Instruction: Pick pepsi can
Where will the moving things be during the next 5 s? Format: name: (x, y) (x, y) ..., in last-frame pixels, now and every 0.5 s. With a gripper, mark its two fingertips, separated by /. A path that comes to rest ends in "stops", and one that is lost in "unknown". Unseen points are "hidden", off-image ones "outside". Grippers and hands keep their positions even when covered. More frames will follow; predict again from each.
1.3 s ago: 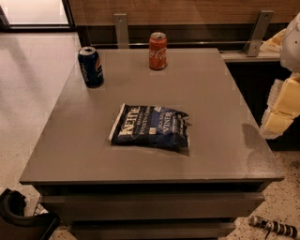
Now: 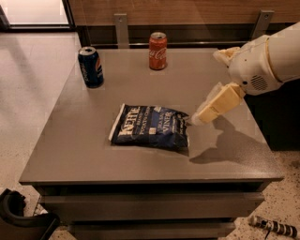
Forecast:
robot gripper: (194, 121)/(216, 54) (161, 90)/(195, 28) (150, 79)/(189, 18) (145, 77)/(183, 19) (129, 78)/(164, 30) (109, 73)/(141, 31) (95, 75)/(124, 38) (85, 81)/(109, 47) (80, 78)/(97, 53) (80, 74)/(93, 56) (79, 69)/(90, 52)

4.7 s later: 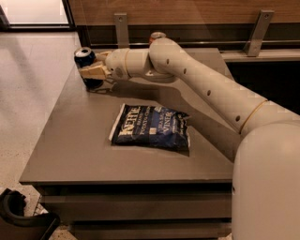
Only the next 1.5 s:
blue Pepsi can: (89, 68) (87, 62) (85, 56) (84, 52)
robot gripper: (80, 72)/(91, 57) (78, 67)/(90, 50) (76, 62)/(89, 44) (75, 59)/(88, 40)

